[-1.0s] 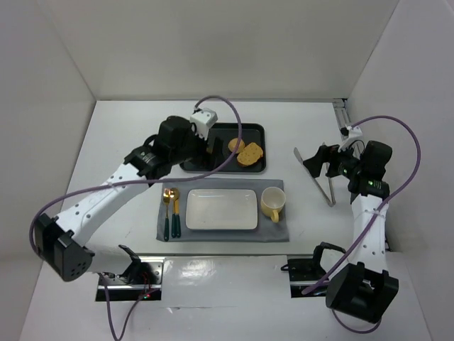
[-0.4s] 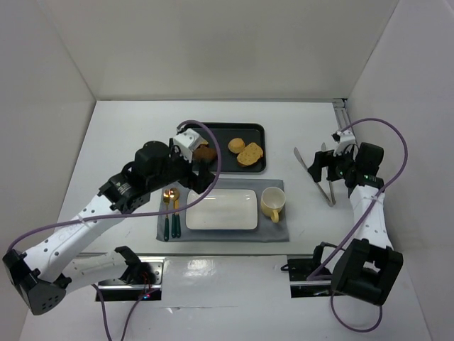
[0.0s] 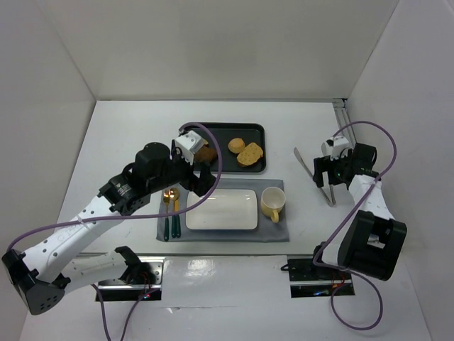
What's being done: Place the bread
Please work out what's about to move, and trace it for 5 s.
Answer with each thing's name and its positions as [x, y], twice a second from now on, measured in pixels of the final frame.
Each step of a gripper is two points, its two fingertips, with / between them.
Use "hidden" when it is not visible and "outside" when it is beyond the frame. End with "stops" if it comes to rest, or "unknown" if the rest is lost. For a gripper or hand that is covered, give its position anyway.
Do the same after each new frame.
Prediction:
metal tongs: [321, 176] [321, 176] [321, 176] [321, 173] [301, 141] [286, 140] [281, 142] [278, 148] [281, 148] [280, 148] [276, 148]
robot's right gripper: [314, 178]/[335, 172] [313, 182]/[333, 176] [312, 184]/[331, 178] [319, 178]/[322, 176] [304, 146]/[310, 143] [280, 148]/[288, 141] [277, 150]/[285, 143] [277, 155]/[285, 149] [281, 155]/[290, 149] [281, 155]/[289, 149] [277, 154]/[285, 149]

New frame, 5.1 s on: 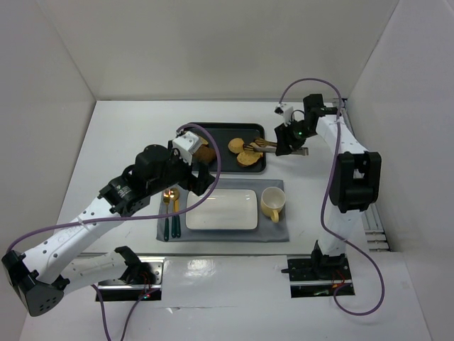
metal tongs: [275, 148] [275, 148] [277, 152] [277, 153] [276, 153] [281, 148] [270, 151] [256, 186] [258, 186] [275, 174] [311, 155]
bread slice: [250, 155] [249, 155] [247, 158] [244, 158] [243, 158] [246, 154] [231, 159] [224, 208] stops
robot's left gripper: [195, 163]/[215, 178] [195, 163]/[214, 177] [195, 163]/[214, 177] [194, 163]/[214, 177] [194, 163]/[213, 177] [194, 163]/[213, 177] [191, 162]/[211, 175] [186, 160]/[207, 172] stops
robot's right gripper: [276, 154]/[284, 148] [276, 156]/[284, 150] [277, 158]/[283, 155] [278, 159]/[281, 157] [278, 158]/[281, 156] [282, 152]/[286, 150] [273, 156]/[275, 153] [260, 191]/[261, 187] [262, 194]/[264, 186] [265, 174]/[269, 164] [308, 170]/[318, 165]

